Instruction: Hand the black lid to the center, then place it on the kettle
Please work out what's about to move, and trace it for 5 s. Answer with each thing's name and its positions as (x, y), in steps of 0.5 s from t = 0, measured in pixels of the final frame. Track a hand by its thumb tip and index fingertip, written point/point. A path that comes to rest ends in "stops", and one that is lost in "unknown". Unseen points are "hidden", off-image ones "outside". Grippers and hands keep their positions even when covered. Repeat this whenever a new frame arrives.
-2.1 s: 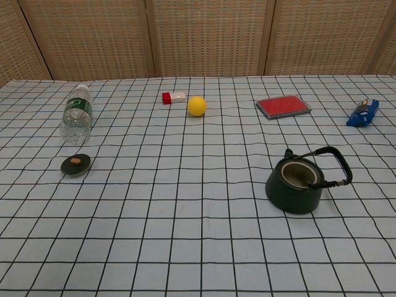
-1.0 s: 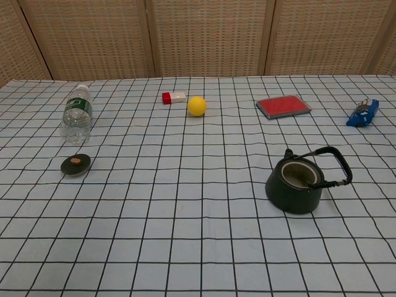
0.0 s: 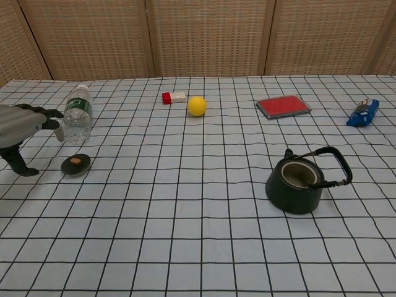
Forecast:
black round lid: (75, 165) (75, 165) (76, 164) (92, 156) (132, 136) (180, 145) (191, 154) stops
clear water bottle with green label: (77, 115) (77, 115) (83, 112) (86, 113) hidden (83, 113) stops
left robot hand: (37, 172)/(61, 140) (61, 176)/(84, 145) (65, 179)/(87, 152) (83, 170)/(103, 145) (123, 150)/(142, 126) (171, 158)/(187, 134) (157, 157)/(183, 108) (52, 126)/(83, 59) outside outside outside
right robot hand: outside outside outside outside outside outside outside outside outside (343, 93)/(314, 30) (236, 124)/(213, 74)

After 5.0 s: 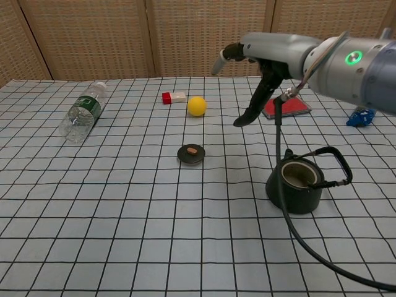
black round lid: (191, 154) (191, 154) (191, 154) (191, 154) (191, 154) (191, 154) (197, 150) (228, 135) (249, 140) (267, 148) (283, 156)
right robot hand: (236, 124)/(213, 74) (220, 156)/(205, 116) (208, 166)/(197, 134) (201, 167)/(192, 136) (195, 167)/(186, 137) (193, 169)/(185, 145) (199, 163)/(191, 141) (232, 150)/(221, 124) (254, 156)/(240, 126) (272, 164)/(258, 134) (287, 172)/(273, 142)

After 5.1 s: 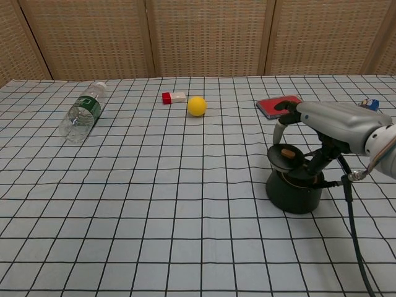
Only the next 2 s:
black round lid: (286, 157) (293, 161) (297, 166) (299, 170) (300, 173)
right robot hand: (290, 174)/(276, 144) (296, 177)/(283, 147) (302, 181)/(287, 150) (307, 181)/(286, 142) (311, 179)/(290, 135)

